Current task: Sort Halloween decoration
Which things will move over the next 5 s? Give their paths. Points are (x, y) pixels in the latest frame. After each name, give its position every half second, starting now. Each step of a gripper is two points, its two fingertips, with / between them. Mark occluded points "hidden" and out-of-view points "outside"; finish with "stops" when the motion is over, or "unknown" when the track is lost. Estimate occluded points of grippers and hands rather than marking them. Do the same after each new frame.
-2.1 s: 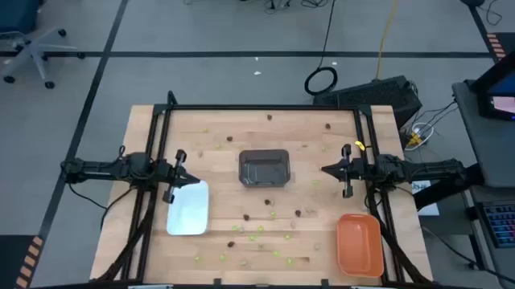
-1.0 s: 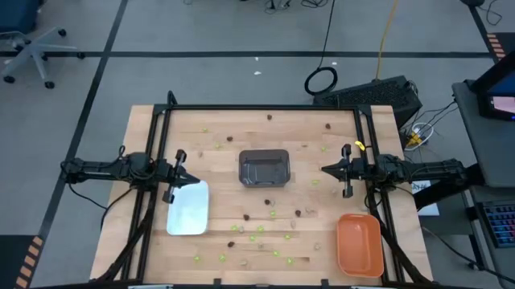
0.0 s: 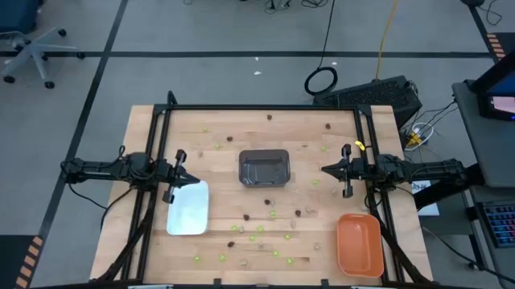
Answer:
robot's left gripper: (200, 181)/(200, 181) (200, 181)/(200, 181) (200, 181)/(200, 181) (201, 177)/(201, 177) (202, 169)/(202, 169) stops
robot's right gripper: (321, 171)/(321, 170) (321, 171)/(321, 170) (321, 171)/(321, 170) (323, 163)/(323, 163) (329, 146)/(329, 146) (319, 133)/(320, 132) (306, 137)/(307, 136) (293, 144)/(293, 143) (296, 135)/(297, 134) (298, 140)/(299, 139) (304, 144)/(305, 143)

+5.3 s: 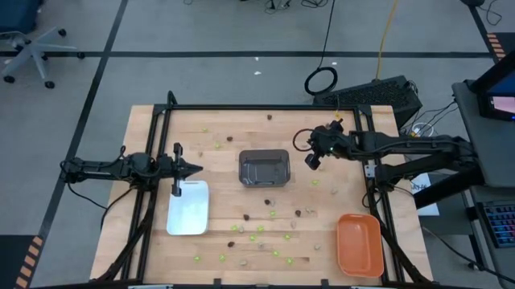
robot's left gripper: (203, 169)/(203, 169) (202, 162)/(202, 162) (207, 155)/(207, 155) (213, 151)/(213, 151) stops
robot's right gripper: (307, 141)/(308, 140) (314, 135)/(315, 135) (313, 130)/(321, 126) (317, 126)/(327, 121) (321, 127)/(331, 123) (323, 129)/(329, 127) (323, 124)/(330, 122) (321, 123)/(329, 121) (321, 124)/(327, 122) (321, 126)/(324, 124) (322, 126)/(323, 126)

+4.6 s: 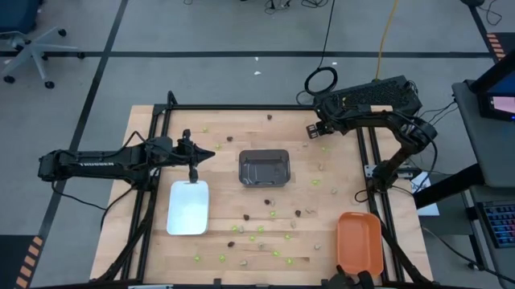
robot's right gripper: (321, 126)/(324, 125) (322, 127)/(322, 127) (315, 131)/(315, 131) (318, 120)/(322, 118) (315, 120)/(325, 118) (313, 123)/(322, 121) (315, 123)/(318, 122) (313, 125)/(315, 124) (297, 131)/(298, 130) (276, 147)/(277, 145) (272, 169)/(272, 167)

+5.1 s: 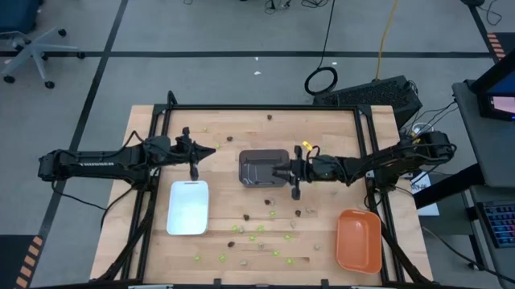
robot's left gripper: (216, 151)/(216, 151) (220, 164)/(220, 164) (225, 163)/(225, 163) (226, 163)/(226, 163) (226, 162)/(226, 162) (226, 162)/(226, 162) (226, 161)/(226, 161) (226, 160)/(226, 160) (226, 160)/(226, 160) (225, 155)/(225, 155) (216, 131)/(218, 134)
robot's right gripper: (272, 173)/(272, 170) (273, 185)/(273, 181) (274, 183)/(273, 180) (274, 183)/(273, 180) (273, 181)/(273, 178) (273, 176)/(274, 173) (273, 175)/(273, 172) (273, 168)/(275, 163) (270, 170)/(273, 159) (272, 165)/(276, 153) (274, 147)/(280, 137)

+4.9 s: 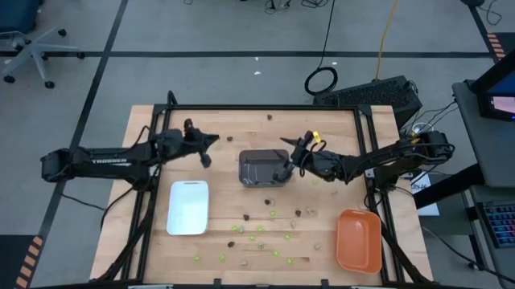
dark brown miniature skull: (229, 139) (229, 139) (229, 139) (229, 139) (229, 139) (229, 139) (230, 139) (232, 137) (235, 132) (238, 138) (241, 143)
robot's left gripper: (219, 135)/(219, 136) (217, 120)/(221, 126) (220, 129)/(223, 134) (224, 129)/(228, 140) (228, 132)/(231, 142) (229, 136)/(231, 144) (230, 138)/(231, 139) (231, 134)/(232, 136) (235, 131)/(235, 133) (238, 140)/(238, 142) (241, 140)/(241, 143)

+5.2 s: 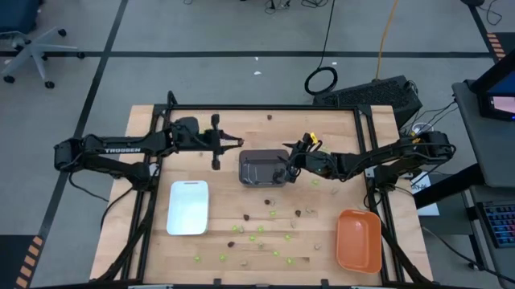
dark brown miniature skull: (241, 143) (242, 153) (248, 159) (254, 162) stops
robot's left gripper: (241, 141)/(241, 144) (241, 151)/(241, 155) (249, 161)/(249, 164) (260, 160)/(260, 163) (259, 153)/(259, 162) (250, 136)/(250, 147) (235, 133)/(237, 143) (236, 143)/(237, 153) stops
robot's right gripper: (277, 155)/(282, 145) (277, 155)/(282, 145) (277, 158)/(282, 147) (285, 154)/(290, 143) (289, 149)/(295, 138) (286, 125)/(294, 115) (267, 103)/(273, 94) (268, 109)/(274, 101) (268, 114)/(273, 106) (265, 115)/(269, 108) (265, 120)/(269, 112)

